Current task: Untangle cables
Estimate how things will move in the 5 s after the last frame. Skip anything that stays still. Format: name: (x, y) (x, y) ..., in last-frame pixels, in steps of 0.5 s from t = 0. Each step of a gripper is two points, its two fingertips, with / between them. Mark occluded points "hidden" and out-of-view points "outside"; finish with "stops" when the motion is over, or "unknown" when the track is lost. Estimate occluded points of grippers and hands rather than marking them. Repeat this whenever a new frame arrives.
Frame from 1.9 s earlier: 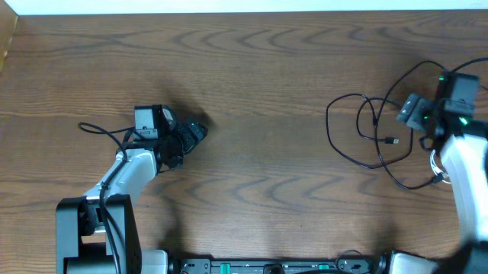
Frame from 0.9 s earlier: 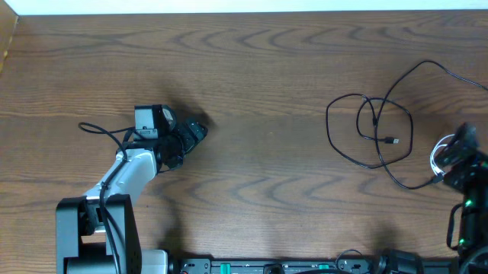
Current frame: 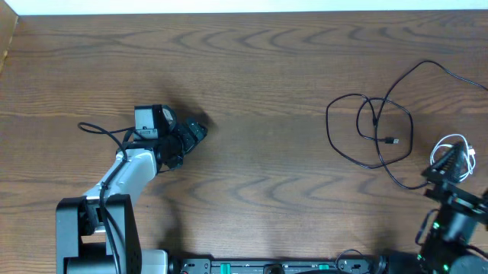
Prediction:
robot's left gripper: (185, 151)/(206, 129) (185, 151)/(206, 129) (185, 151)/(206, 129) (185, 151)/(206, 129) (185, 151)/(206, 129) (185, 151)/(206, 129) (185, 151)/(206, 129) (174, 127)/(197, 108) (148, 118)/(177, 114) (152, 133)/(180, 127) (154, 156)/(182, 155)
robot's right gripper: (462, 142)/outside (430, 142)/(471, 162) (421, 146)/(460, 166) (417, 149)/(455, 169) (416, 149)/(454, 169) (414, 150)/(452, 170) (413, 150)/(451, 170) (412, 151)/(450, 170) (412, 151)/(450, 170) (393, 147)/(432, 160) (390, 147)/(430, 159)

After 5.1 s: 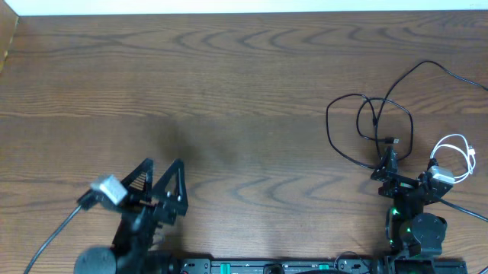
robot's left gripper: (152, 160)/(181, 163) (146, 163)/(175, 166) (136, 156)/(168, 166) (106, 153)/(138, 149) (117, 156)/(145, 143) (134, 162)/(161, 147) (138, 161)/(167, 148) (141, 160)/(172, 149) stops

